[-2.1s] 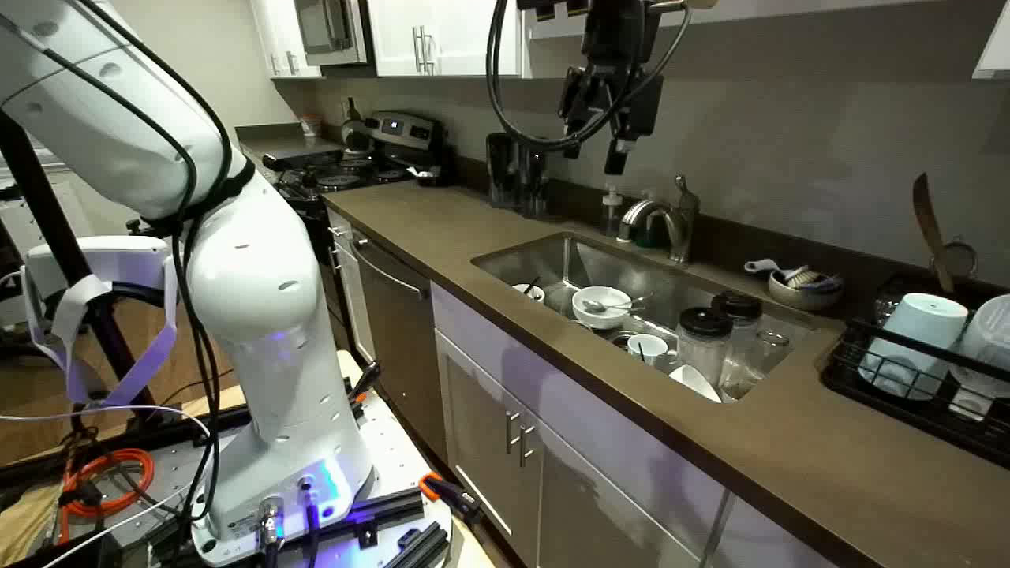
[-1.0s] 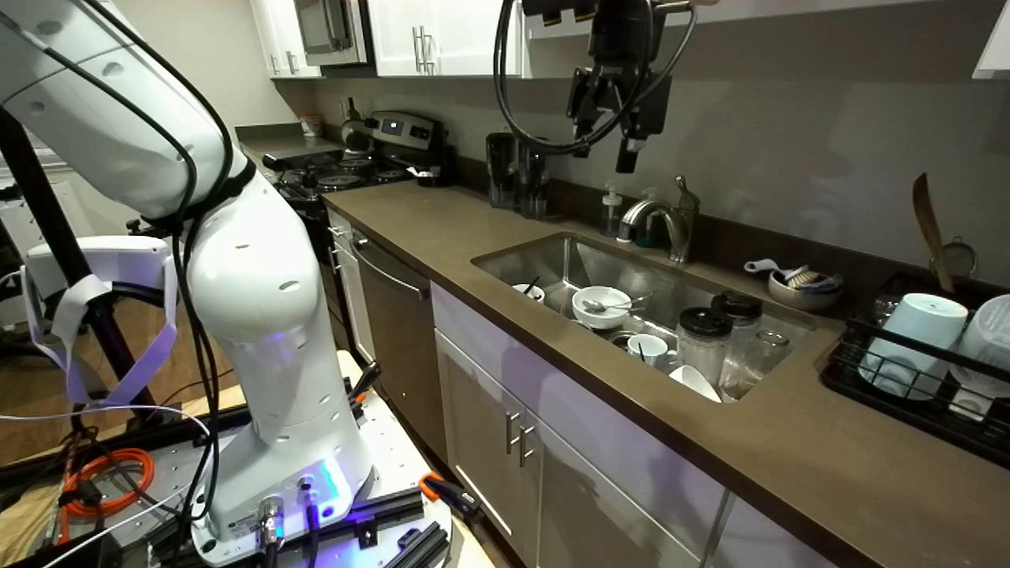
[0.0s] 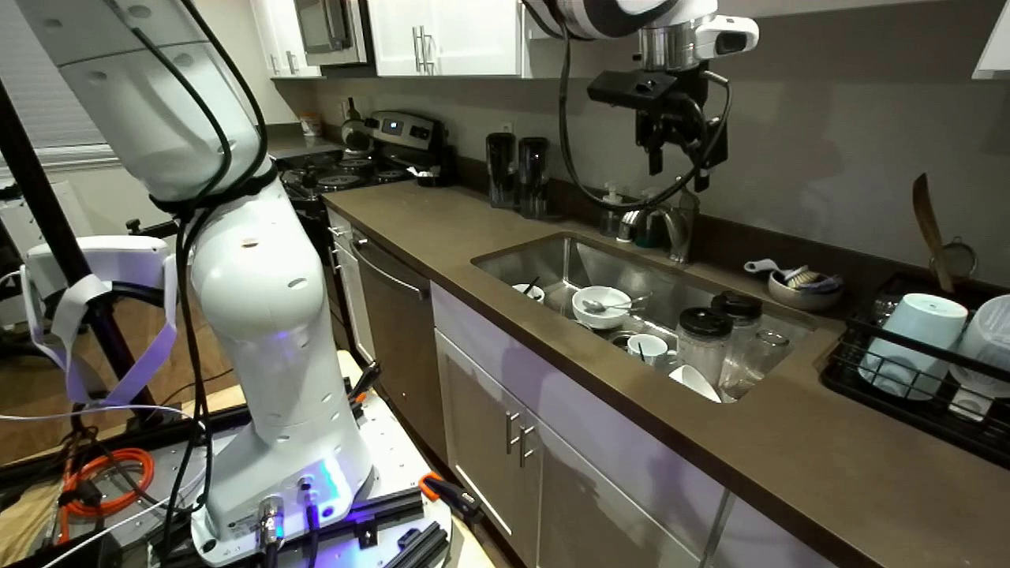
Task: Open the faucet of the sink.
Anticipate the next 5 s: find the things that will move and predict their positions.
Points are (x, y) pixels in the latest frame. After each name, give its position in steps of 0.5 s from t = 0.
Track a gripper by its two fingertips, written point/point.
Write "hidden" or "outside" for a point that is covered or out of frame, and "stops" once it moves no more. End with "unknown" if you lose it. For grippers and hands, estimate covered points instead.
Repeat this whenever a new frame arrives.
gripper: (701, 189)/(660, 174) (737, 160)/(695, 147) (738, 161)/(696, 149) (731, 180)/(692, 164) (727, 177)/(695, 156) (716, 150)/(680, 139) (750, 162)/(709, 156) (731, 159)/(704, 155) (705, 168)/(699, 166) (716, 176)/(714, 176) (705, 188)/(703, 188)

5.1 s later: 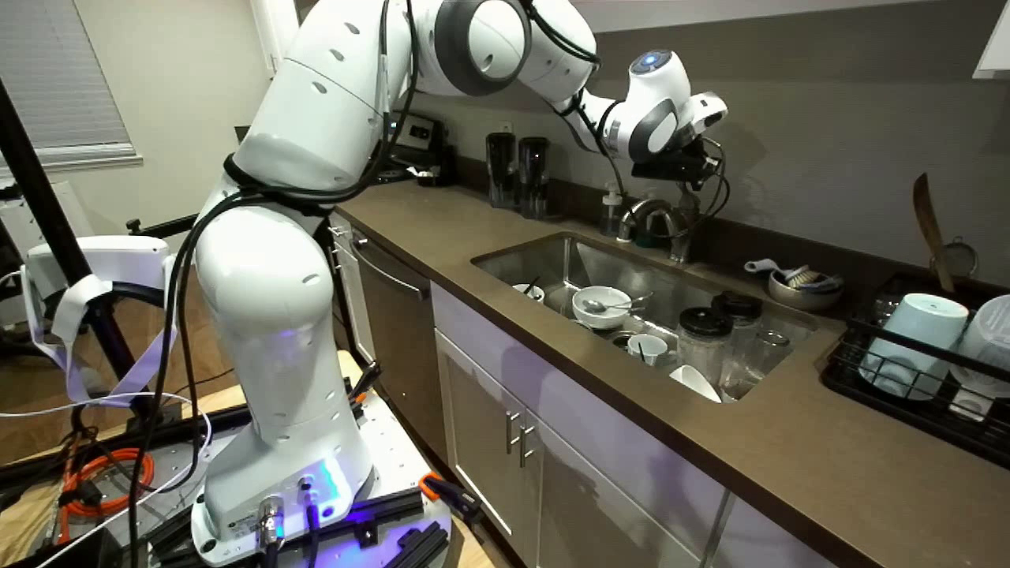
gripper: (700, 188)/(698, 187) (685, 189)/(683, 189) (679, 186)/(677, 186) (677, 185)/(675, 185) (674, 188)/(673, 188) (675, 184)/(673, 183) (675, 188)/(674, 188) (683, 192)/(682, 191) stops

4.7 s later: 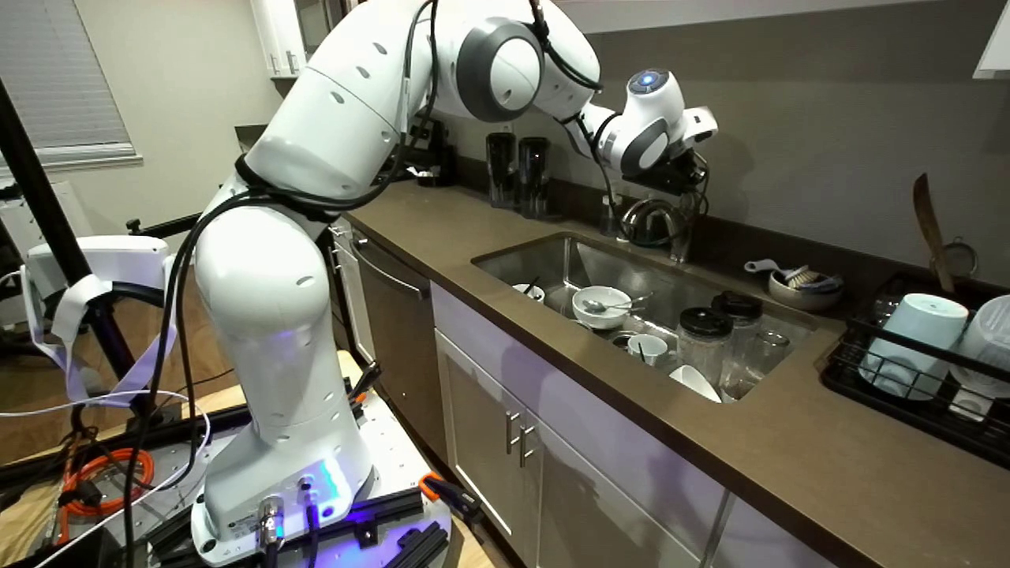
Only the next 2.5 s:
gripper: (687, 190)/(686, 189) (690, 185)/(689, 185) (702, 159)/(701, 159) (709, 148)/(708, 147) (717, 155)/(716, 154) (720, 161)/(719, 161)

